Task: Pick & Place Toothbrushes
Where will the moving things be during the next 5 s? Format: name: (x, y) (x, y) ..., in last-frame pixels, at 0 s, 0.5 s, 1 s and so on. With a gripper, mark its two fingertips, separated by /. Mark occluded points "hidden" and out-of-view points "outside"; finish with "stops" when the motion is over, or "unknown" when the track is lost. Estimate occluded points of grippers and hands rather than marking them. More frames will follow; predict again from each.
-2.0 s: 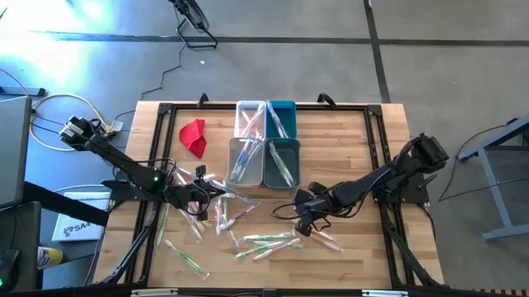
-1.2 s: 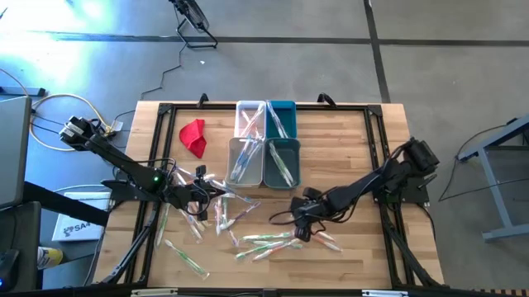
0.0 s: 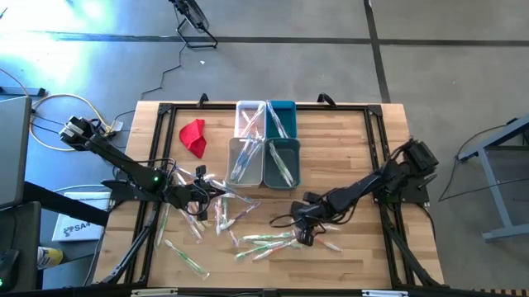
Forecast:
wrapped orange toothbrush: (317, 226) (309, 207) (307, 179) (306, 148) (282, 140) (267, 143) stops
robot's left gripper: (226, 193)/(226, 193) (226, 193)/(226, 193) (229, 186)/(229, 186) (238, 157)/(238, 157) (243, 148)/(243, 148) (250, 143)/(250, 148) (262, 140)/(262, 148) (268, 143)/(267, 151) (270, 143)/(269, 152) (270, 144)/(270, 150) (270, 146)/(270, 147)
robot's right gripper: (297, 224)/(297, 223) (295, 208)/(295, 207) (300, 171)/(300, 171) (294, 147)/(294, 146) (272, 142)/(272, 142) (261, 145)/(261, 145) (261, 143)/(261, 142) stops

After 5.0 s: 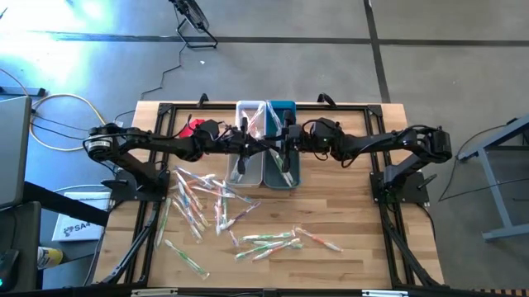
wrapped orange toothbrush: (265, 143) (265, 143) (251, 117) (241, 102) (244, 104) (246, 109) (247, 113) stops
robot's left gripper: (270, 146)/(270, 147) (270, 147)/(270, 147) (258, 119)/(258, 119) (242, 102)/(242, 102) (245, 106)/(245, 106) (246, 109)/(246, 110) (247, 115)/(247, 115) (246, 113)/(249, 115) (247, 115)/(253, 118) stops
robot's right gripper: (260, 140)/(260, 139) (260, 147)/(261, 135) (279, 143)/(282, 127) (283, 148)/(285, 137) (282, 144)/(282, 144) (280, 148)/(280, 148) stops

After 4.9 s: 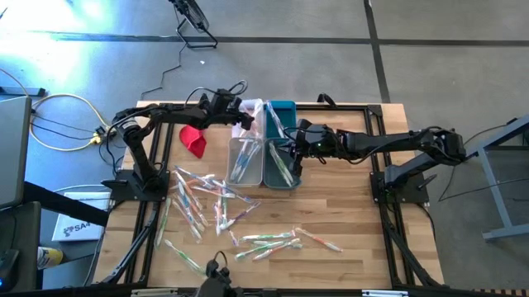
robot's left gripper: (247, 116)/(254, 119) (248, 115)/(254, 119) (248, 115)/(255, 119) (241, 112)/(246, 116) (240, 119)/(245, 123) (245, 123)/(250, 129) (257, 137)/(259, 141) (260, 141)/(260, 141) (261, 143)/(261, 143) (261, 148)/(261, 148) (259, 180)/(259, 180)
robot's right gripper: (279, 148)/(279, 147) (280, 149)/(280, 148) (283, 151)/(283, 151) (283, 151)/(283, 151) (283, 151)/(283, 150) (291, 146)/(291, 146) (312, 149)/(312, 149) (320, 158)/(320, 157) (320, 161)/(320, 160) stops

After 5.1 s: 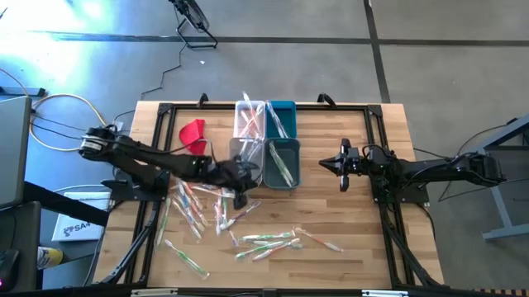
robot's left gripper: (258, 185)/(258, 185) (242, 208)/(242, 208) (233, 211)/(233, 212) (214, 200)/(214, 200) (210, 191)/(210, 191) (211, 187)/(214, 193) (205, 186)/(209, 192) (205, 188)/(208, 194) (205, 192)/(207, 196) (209, 201)/(209, 202) (213, 205)/(214, 207)

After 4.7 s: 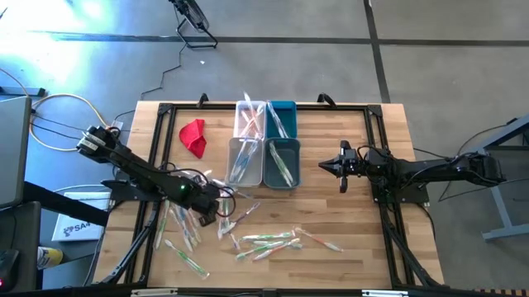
wrapped orange toothbrush: (215, 191) (225, 198) (235, 202) (242, 189) (255, 157) (252, 118) (250, 95) (250, 106) (250, 112) (249, 118) (249, 118)
robot's left gripper: (210, 202)/(210, 203) (216, 207)/(216, 209) (226, 208)/(226, 209) (234, 194)/(235, 195) (246, 166)/(247, 167) (248, 116)/(248, 116) (253, 107)/(254, 107) (249, 115)/(250, 116) (247, 117)/(248, 117) stops

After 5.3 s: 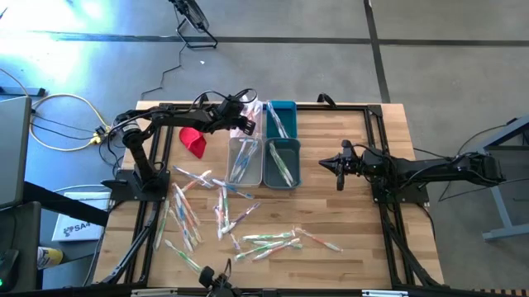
robot's left gripper: (242, 118)/(247, 120) (245, 116)/(251, 119) (249, 117)/(255, 121) (249, 118)/(255, 121) (250, 117)/(256, 121) (252, 115)/(258, 119) (249, 135)/(254, 142) (255, 171)/(257, 181) (249, 177)/(250, 187) (239, 173)/(240, 182) (238, 174)/(241, 182)

